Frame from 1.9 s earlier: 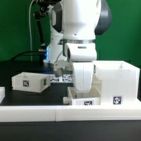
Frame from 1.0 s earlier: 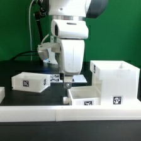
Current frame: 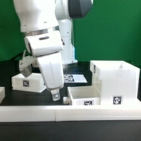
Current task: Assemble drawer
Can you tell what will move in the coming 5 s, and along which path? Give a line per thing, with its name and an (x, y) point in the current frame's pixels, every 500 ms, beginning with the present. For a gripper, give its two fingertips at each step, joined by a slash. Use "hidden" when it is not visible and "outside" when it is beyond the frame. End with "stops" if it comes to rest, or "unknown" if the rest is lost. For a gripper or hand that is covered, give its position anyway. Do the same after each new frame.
white drawer with knob: (84, 98) (84, 98) (84, 98) (86, 97) (91, 97) (95, 97) (96, 97) (96, 97) (98, 97) (105, 97) (106, 97)
gripper: (56, 98)/(52, 89) (62, 102)/(58, 93) (61, 103)/(58, 95) (70, 104)/(66, 97) (76, 105)/(71, 98) (79, 106)/(74, 99) (81, 107)/(74, 100) (74, 106)/(69, 99) (81, 104)/(75, 97) (93, 104)/(87, 97) (90, 106)/(83, 98)

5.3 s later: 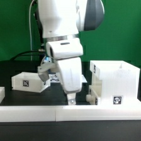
gripper: (72, 104)/(68, 97) (56, 99)/(55, 92) (45, 87)/(46, 82) (44, 89)/(50, 83) (36, 86)/(53, 82) (31, 86)/(51, 83) (27, 83)/(49, 80) (25, 76)/(46, 75) (28, 72)/(48, 71) (32, 72)/(51, 71) (35, 78)/(53, 77)

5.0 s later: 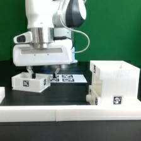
white drawer with knob: (31, 82) (31, 82) (31, 82) (33, 83) (44, 82) (55, 81) (58, 82) (62, 83) (66, 84) (69, 84) (68, 83)
gripper: (35, 78)/(53, 77) (36, 84)/(54, 84) (41, 85)/(52, 85) (47, 85)/(48, 85) (59, 83)/(60, 83) (68, 81)/(69, 81) (66, 81)/(67, 81) (65, 81)/(66, 81) (64, 82)/(64, 81) (63, 82)/(63, 81) (62, 81)/(62, 81)

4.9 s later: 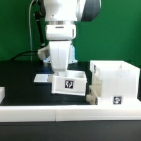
white drawer with knob: (68, 83) (70, 84) (76, 83) (76, 83) (76, 84) (76, 84) (78, 84) (81, 84) (84, 84) (85, 84) (87, 84)
gripper: (63, 81)/(63, 80) (63, 82)/(63, 81) (67, 80)/(67, 80) (67, 81)/(67, 80) (64, 82)/(63, 81) (67, 82)/(66, 82) (67, 82)/(67, 81) (70, 82)/(70, 82) (72, 82)/(72, 82) (74, 82)/(74, 82) (76, 82)/(76, 82)

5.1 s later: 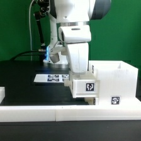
white drawer with knob: (87, 84) (87, 84) (87, 84) (87, 84) (87, 84) (89, 84) (91, 84) (94, 84) (98, 84) (106, 84) (108, 84)
gripper: (76, 82)/(76, 82) (77, 84)/(75, 80) (79, 75)/(76, 70) (63, 70)/(61, 65) (56, 72)/(55, 66) (57, 83)/(57, 76) (68, 86)/(67, 78) (75, 87)/(72, 79) (81, 88)/(78, 81) (92, 89)/(86, 81) (85, 89)/(80, 81)

